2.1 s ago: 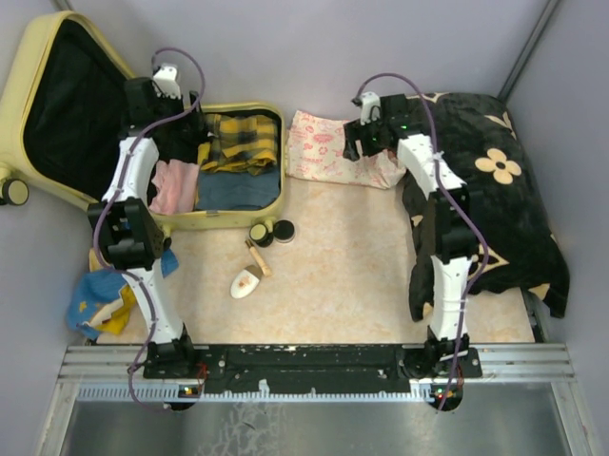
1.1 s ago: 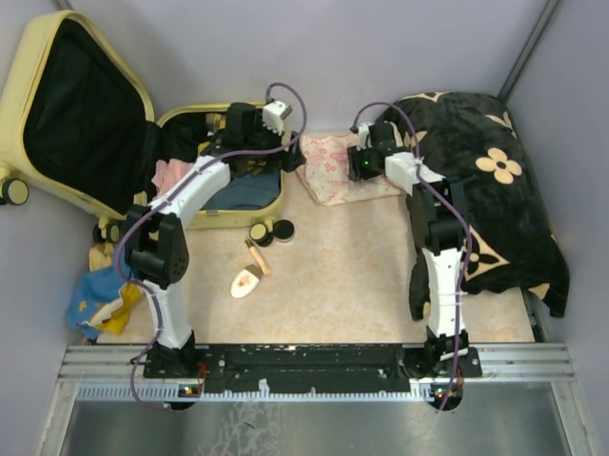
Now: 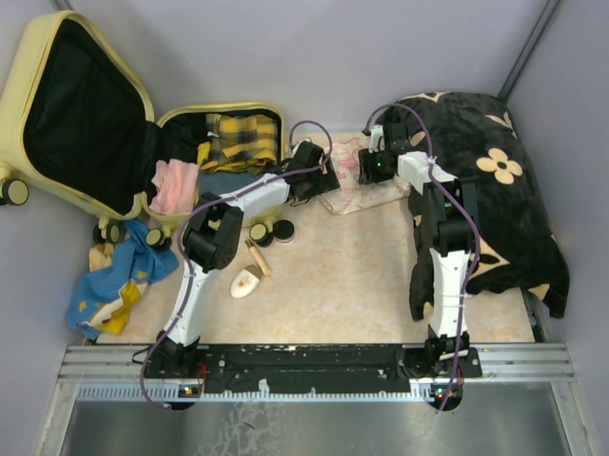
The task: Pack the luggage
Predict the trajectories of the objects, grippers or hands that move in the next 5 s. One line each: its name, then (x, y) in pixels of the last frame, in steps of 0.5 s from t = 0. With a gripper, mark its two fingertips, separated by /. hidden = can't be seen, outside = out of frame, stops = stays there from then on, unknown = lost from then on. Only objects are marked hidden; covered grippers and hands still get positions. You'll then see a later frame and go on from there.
pink patterned cloth: (359, 176) (360, 174) (350, 170) (345, 170) (341, 169) (336, 167) (335, 168) (335, 168) (334, 168) (333, 154) (304, 127)
robot's left gripper: (314, 194)/(337, 185) (323, 182)/(323, 182) (294, 166)/(294, 166) (288, 168)/(288, 168) (285, 166)/(285, 166) (276, 158)/(276, 158) (272, 160)/(272, 160) (272, 159)/(272, 159) (272, 157)/(272, 157) (283, 147)/(283, 147) (247, 109)/(247, 109)
robot's right gripper: (361, 184)/(371, 181) (355, 185)/(372, 181) (360, 167)/(385, 161) (372, 151)/(398, 146) (369, 151)/(392, 146) (353, 157)/(356, 157) (368, 158)/(389, 157) (370, 158)/(394, 159) (361, 170)/(379, 169) (365, 160)/(365, 160) (363, 121)/(363, 121)

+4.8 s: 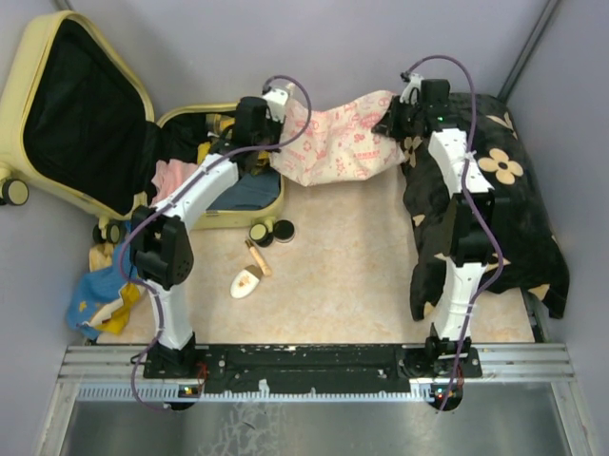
pink patterned cloth: (335, 141) (271, 111) (219, 163) (215, 166) (215, 170) stops
robot's left gripper: (276, 133)/(276, 133) (201, 106)/(201, 106) (157, 157)/(157, 157) (151, 163)/(151, 163) (162, 177)/(162, 177) (144, 163)/(171, 167) (246, 117)/(256, 131) (265, 149)/(269, 156) (265, 146)/(275, 167) (255, 136)/(268, 160) (210, 147)/(227, 169)
robot's right gripper: (372, 131)/(372, 131) (315, 108)/(315, 108) (250, 152)/(250, 152) (248, 162)/(248, 162) (257, 175)/(258, 174) (265, 158)/(285, 151) (296, 145)/(309, 142) (323, 146)/(336, 145) (325, 149)/(339, 147) (322, 151)/(338, 149) (321, 159)/(340, 155)

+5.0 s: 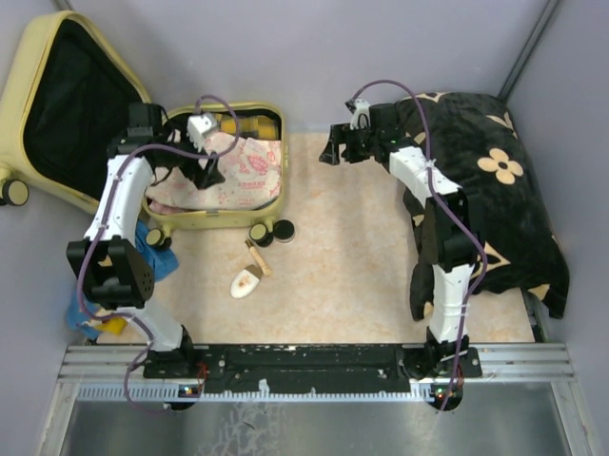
white oval bottle with brown cap: (245, 282) (245, 282) (245, 282) (243, 277) (231, 261) hidden hidden hidden (187, 142) stops
robot's left gripper: (211, 156)/(226, 178) (231, 247)/(236, 274) (242, 268)/(246, 295) (252, 265)/(256, 287) (242, 246)/(247, 265) (196, 126)/(213, 137) (175, 118)/(193, 126) (175, 127)/(192, 132) (168, 138)/(194, 144) (165, 110)/(192, 127) (219, 201)/(225, 233)
robot's right gripper: (321, 159)/(341, 155) (324, 163)/(345, 159) (327, 169)/(349, 165) (330, 166)/(352, 163) (330, 166)/(353, 163) (330, 164)/(353, 161) (336, 156)/(360, 152) (333, 160)/(358, 154) (332, 161)/(356, 155) (335, 169)/(359, 164) (341, 175)/(364, 170)

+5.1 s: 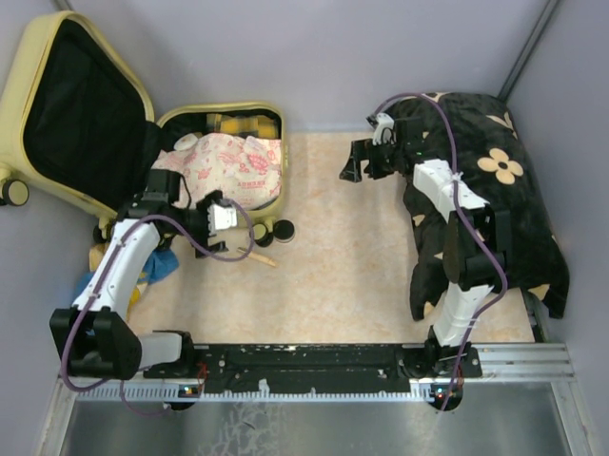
slim beige cosmetic tube: (258, 256) (258, 256) (257, 257) (255, 221) (199, 131) (190, 144) stops
robot's left gripper: (226, 215)/(229, 248) (255, 248)/(249, 265) (256, 256)/(254, 261) (251, 215)/(251, 219) (197, 128)/(200, 130) (183, 144)/(188, 146) (174, 130)/(196, 140) (247, 127)/(259, 157) (289, 186)/(287, 215) (292, 214)/(285, 239) (287, 224)/(280, 241)
robot's right gripper: (341, 176)/(363, 171) (346, 182)/(368, 178) (348, 183)/(371, 179) (348, 183)/(370, 179) (347, 180)/(368, 176) (347, 179)/(369, 175) (347, 178)/(369, 175) (347, 176)/(369, 174) (354, 180)/(379, 179) (375, 176)/(401, 177) (377, 178)/(402, 180)

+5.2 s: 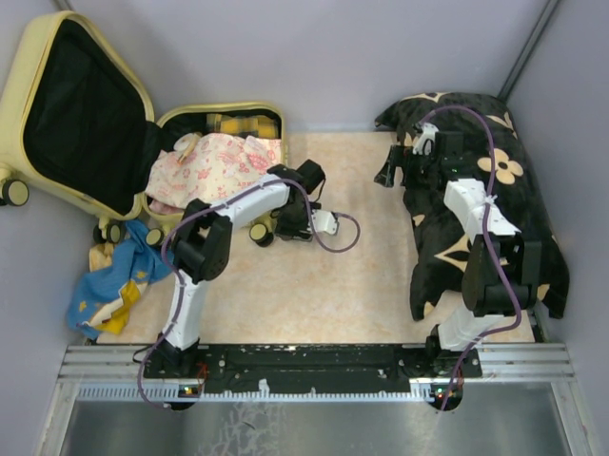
round black-lidded jar: (285, 230) (246, 161) (199, 146) (174, 142) (174, 142) (174, 142) (174, 142) (174, 142) (174, 142) hidden hidden
yellow hard-shell suitcase: (139, 131) (139, 131) (139, 131) (139, 131) (139, 131) (139, 131) (139, 131) (141, 131) (150, 131) (186, 138) (205, 159)
robot's left gripper: (292, 221)/(286, 240) (252, 144)/(262, 163) (172, 117)/(192, 127) (165, 138)/(187, 147) (150, 114)/(178, 125) (75, 48)/(118, 66) (4, 71)/(43, 86) (32, 88)/(40, 91) (83, 72)/(83, 72) (193, 69)/(193, 69) (282, 126)/(282, 126)
robot's right gripper: (377, 179)/(402, 180) (372, 179)/(396, 182) (370, 178)/(393, 182) (370, 177)/(394, 180) (369, 177)/(392, 180) (364, 176)/(384, 180) (362, 177)/(380, 181) (360, 172)/(378, 177) (360, 172)/(378, 177) (361, 176)/(380, 181) (363, 177)/(383, 180)

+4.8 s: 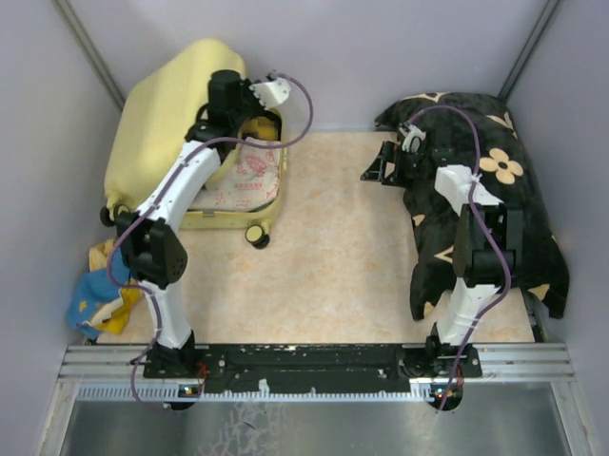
yellow hard-shell suitcase: (193, 143) (207, 161) (207, 161) (217, 160) (258, 160) (289, 160) (298, 160) (297, 160) (293, 158) (285, 154) (283, 154)
robot's left gripper: (245, 93)/(245, 93) (292, 130)/(298, 137) (162, 112)/(180, 115) (115, 166)/(128, 167) (148, 177)/(157, 181) (263, 204)/(267, 212) (197, 137)/(210, 145) (186, 127)/(201, 131) (201, 162)/(210, 167) (199, 180)/(208, 187) (171, 133)/(184, 136)
robot's right gripper: (362, 178)/(381, 182) (362, 176)/(382, 180) (337, 176)/(356, 174) (335, 180)/(354, 177) (355, 177)/(375, 176) (395, 166)/(419, 167) (398, 165)/(421, 165) (380, 180)/(391, 180) (366, 168)/(376, 167) (357, 152)/(370, 149) (361, 158)/(371, 156)

